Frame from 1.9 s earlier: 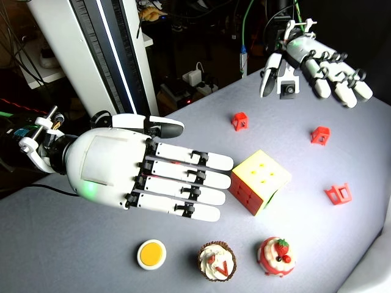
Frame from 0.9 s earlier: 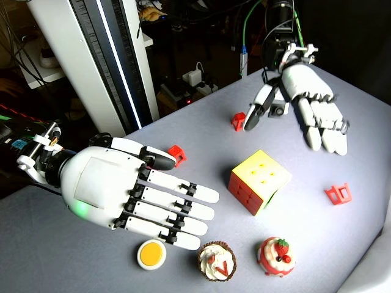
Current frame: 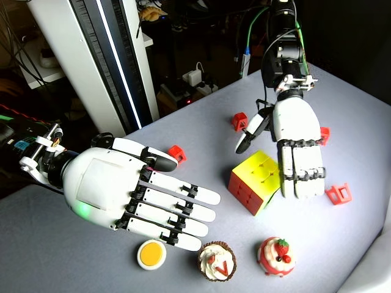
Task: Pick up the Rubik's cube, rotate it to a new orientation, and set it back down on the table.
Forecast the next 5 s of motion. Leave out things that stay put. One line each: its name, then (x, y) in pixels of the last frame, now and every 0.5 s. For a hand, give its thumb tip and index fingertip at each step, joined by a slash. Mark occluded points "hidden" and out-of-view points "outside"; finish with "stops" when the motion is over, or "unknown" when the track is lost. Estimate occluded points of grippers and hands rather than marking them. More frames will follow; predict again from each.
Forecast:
left robot hand: (177, 165)/(219, 199) (176, 167)/(220, 199) (175, 167)/(218, 200) (175, 168)/(218, 201) (175, 168)/(218, 200) (175, 171)/(218, 200) stops
right robot hand: (238, 153)/(288, 196) (238, 158)/(286, 202) (238, 161)/(289, 205) (239, 165)/(291, 207) (243, 164)/(286, 203) (245, 162)/(285, 200) (246, 158)/(284, 196) (251, 158)/(287, 198) (249, 158)/(288, 200) (242, 160)/(285, 203) (244, 160)/(285, 204)

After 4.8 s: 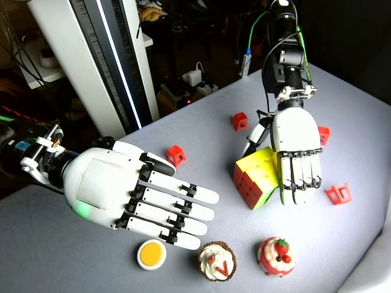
Rubik's cube: (263, 177) (263, 177) (261, 174) (259, 171) (262, 172) (264, 175) (264, 175) (264, 175) (262, 174) (265, 166) (267, 158)
left robot hand: (173, 172)/(218, 198) (173, 173)/(217, 199) (174, 169)/(218, 194) (175, 165)/(219, 189) (176, 163)/(220, 187) (176, 162)/(221, 188) (176, 163)/(220, 189) (175, 166)/(218, 192) (175, 165)/(219, 190) (182, 161)/(228, 181) (198, 156)/(247, 175)
right robot hand: (243, 160)/(286, 204) (245, 159)/(284, 203) (242, 158)/(279, 199) (240, 157)/(276, 195) (243, 155)/(281, 195) (247, 154)/(289, 196) (247, 155)/(291, 196) (249, 156)/(290, 199) (248, 155)/(283, 195) (250, 146)/(285, 185) (251, 135)/(289, 173)

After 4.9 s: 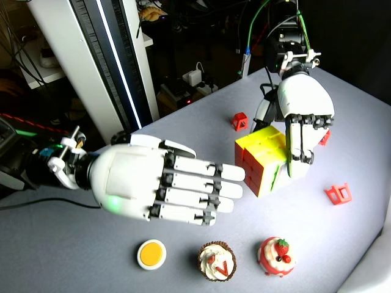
Rubik's cube: (268, 160) (265, 153) (263, 149) (263, 148) (263, 146) (263, 146) (261, 146) (265, 146) (273, 147) (272, 150) (266, 153)
left robot hand: (195, 156)/(244, 175) (213, 158)/(259, 177) (221, 158)/(265, 176) (222, 153)/(267, 169) (223, 148)/(266, 163) (222, 146)/(264, 161) (221, 141)/(260, 155) (217, 128)/(252, 138) (211, 121)/(243, 126) (205, 116)/(242, 121) (199, 109)/(246, 115)
right robot hand: (252, 136)/(291, 176) (248, 131)/(280, 163) (248, 128)/(276, 157) (248, 126)/(276, 153) (247, 124)/(276, 151) (247, 124)/(275, 149) (247, 123)/(271, 147) (250, 123)/(274, 149) (254, 124)/(281, 151) (253, 125)/(279, 154) (249, 125)/(272, 157)

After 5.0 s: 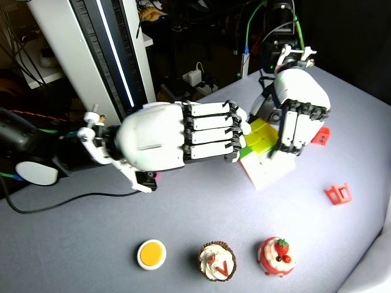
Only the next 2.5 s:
Rubik's cube: (266, 153) (262, 162) (259, 172) (261, 175) (263, 177) (265, 179)
left robot hand: (199, 109)/(246, 115) (200, 110)/(246, 120) (201, 112)/(245, 124) (196, 110)/(245, 122) (191, 108)/(245, 121) (188, 107)/(245, 120)
right robot hand: (249, 125)/(272, 157) (247, 135)/(280, 172) (246, 145)/(287, 187) (247, 120)/(301, 148) (249, 95)/(315, 110) (250, 74)/(327, 79)

